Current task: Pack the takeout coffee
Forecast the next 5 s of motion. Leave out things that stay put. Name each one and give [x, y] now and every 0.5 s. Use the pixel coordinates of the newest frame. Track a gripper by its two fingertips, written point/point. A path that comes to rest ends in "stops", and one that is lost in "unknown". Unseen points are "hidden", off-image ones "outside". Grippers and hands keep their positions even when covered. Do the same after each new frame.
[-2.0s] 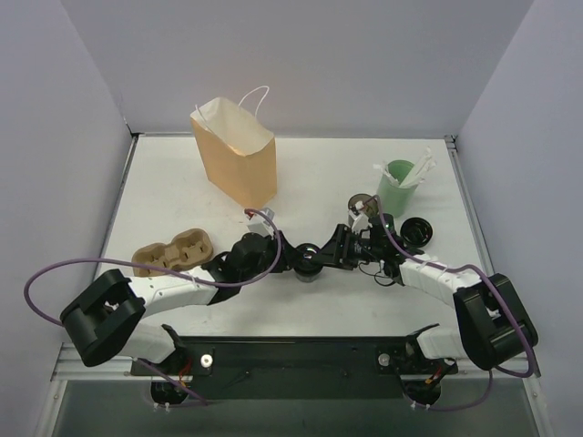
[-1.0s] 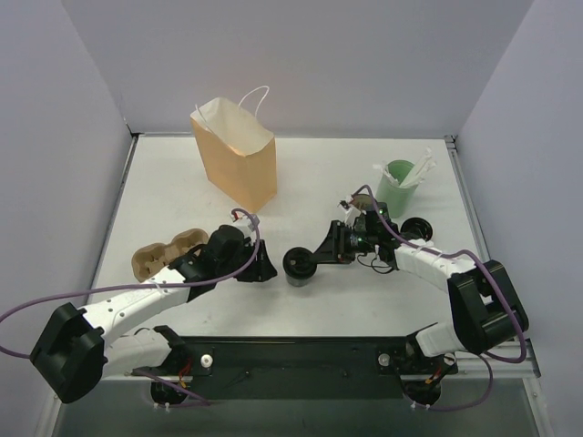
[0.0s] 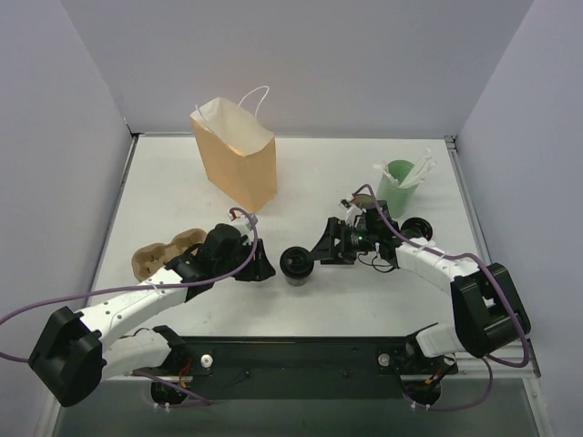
coffee cup with black lid: [296, 265] [296, 265] [294, 264] [292, 264] [293, 262] [295, 260] [295, 261] [290, 270] [289, 273] stops
robot's left gripper: [262, 270]/[276, 271] [260, 271]/[274, 272] [261, 268]/[274, 269] [266, 261]/[278, 261] [271, 262]/[279, 261] [274, 261]/[280, 259] [269, 266]/[280, 264] [255, 266]/[267, 265] [267, 262]/[276, 262] [266, 266]/[275, 266] [268, 267]/[274, 267]
robot's right gripper: [308, 258]/[319, 261] [300, 252]/[313, 253] [298, 260]/[306, 261] [296, 259]/[302, 260] [297, 259]/[302, 260] [298, 256]/[303, 257] [296, 258]/[301, 258] [293, 265]/[297, 264] [292, 271]/[296, 270] stops

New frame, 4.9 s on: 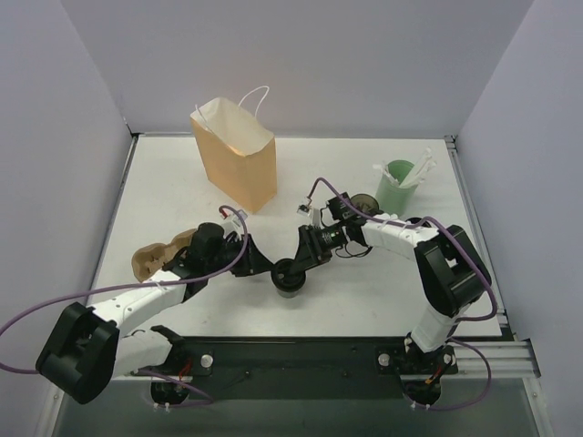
coffee cup with black lid: [289, 277] [289, 276] [289, 275] [289, 276] [290, 274] [286, 276] [287, 271] [289, 266] stops
robot's left gripper: [268, 267]/[275, 266] [269, 268]/[275, 267] [274, 262]/[280, 261] [245, 264]/[258, 260] [255, 278]/[268, 277] [262, 278]/[274, 277] [261, 279]/[274, 278] [260, 277]/[271, 277] [261, 266]/[272, 265] [248, 261]/[263, 260] [221, 269]/[249, 272]
robot's right gripper: [292, 273]/[296, 273] [292, 272]/[295, 272] [294, 271]/[298, 271] [292, 272]/[297, 272] [296, 267]/[304, 270] [299, 265]/[310, 269] [305, 264]/[312, 265] [303, 260]/[308, 261] [305, 259]/[310, 259] [301, 253]/[321, 250] [282, 258]/[307, 248]

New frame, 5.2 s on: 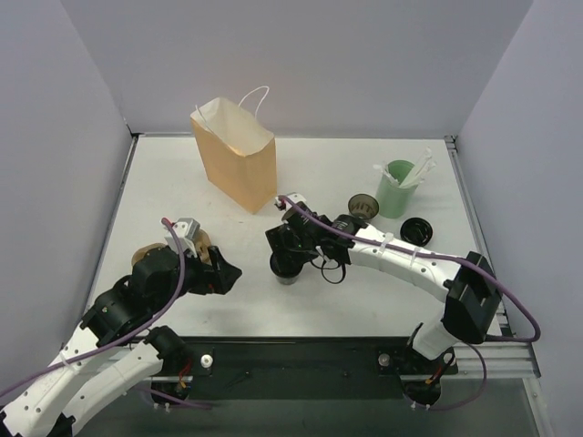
robot's right gripper: [279, 262]/[304, 250] [272, 263]/[296, 251] [271, 262]/[294, 251] [272, 263]/[297, 252] [273, 266]/[298, 253] [273, 263]/[294, 252] [271, 262]/[296, 249] [267, 264]/[293, 251] [264, 259]/[289, 247] [261, 259]/[287, 246] [262, 263]/[284, 250]

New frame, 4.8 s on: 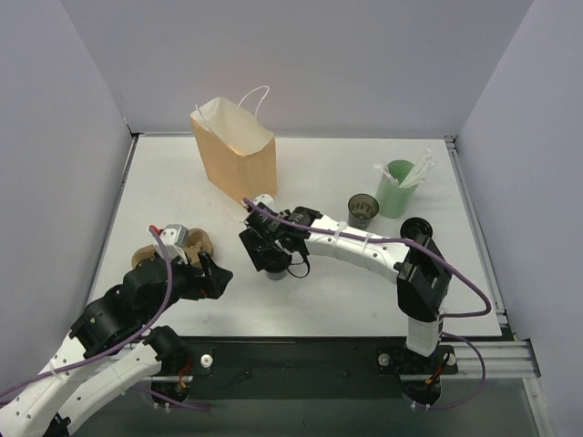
coffee cup with black lid: [276, 260] [276, 260] [328, 260] [373, 261] [382, 263] [384, 262] hidden hidden hidden hidden [384, 262]
brown paper bag: [235, 156] [235, 156] [235, 156] [235, 156] [235, 156] [235, 156] [235, 156] [235, 156] [250, 171] [275, 221] [260, 230]
robot's left gripper: [202, 271]/[232, 273] [202, 270]/[231, 272] [202, 271]/[231, 274] [201, 271]/[230, 274] [194, 267]/[225, 268] [190, 230]/[224, 237] [233, 162]/[263, 173] [249, 147]/[270, 158] [268, 154]/[269, 154] [284, 231]/[284, 231] [257, 223]/[273, 241]
robot's right gripper: [260, 263]/[286, 248] [265, 261]/[285, 250] [321, 262]/[344, 258] [365, 255]/[391, 259] [371, 256]/[401, 259] [366, 251]/[396, 253] [341, 267]/[369, 260] [329, 270]/[356, 261] [331, 269]/[358, 259] [339, 269]/[366, 259] [346, 274]/[373, 266]

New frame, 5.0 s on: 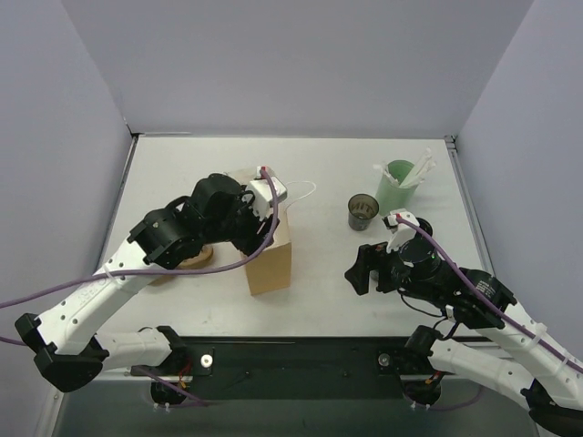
robot's left gripper: [257, 223]/[273, 241] [218, 194]/[249, 207] [152, 209]/[184, 199] [161, 241]/[170, 220] [170, 277]/[178, 259] [170, 250]/[176, 233] [171, 255]/[175, 239] [170, 261]/[174, 245] [170, 265]/[174, 248] [169, 265]/[173, 247] [169, 260]/[172, 246]
robot's right gripper: [346, 274]/[373, 266] [346, 276]/[372, 268] [343, 282]/[369, 273] [347, 277]/[370, 264] [335, 270]/[359, 259] [334, 266]/[358, 254] [333, 264]/[357, 252] [331, 261]/[356, 250] stops

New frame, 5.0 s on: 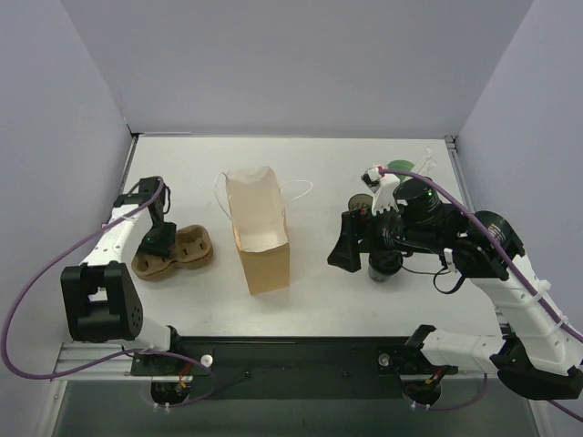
brown pulp cup carrier: [172, 251] [174, 247] [174, 247] [174, 247] [174, 247] [174, 247] [174, 247] [174, 246] [174, 245] [166, 238] [148, 190]
robot's left gripper: [168, 259]/[172, 244] [166, 252]/[169, 236] [171, 254]/[174, 237] [184, 246]/[179, 230] [174, 241]/[169, 226] [174, 254]/[172, 238] [174, 255]/[174, 238] [174, 252]/[174, 238] [174, 251]/[174, 240] [167, 246]/[167, 235] [142, 199]/[146, 186]

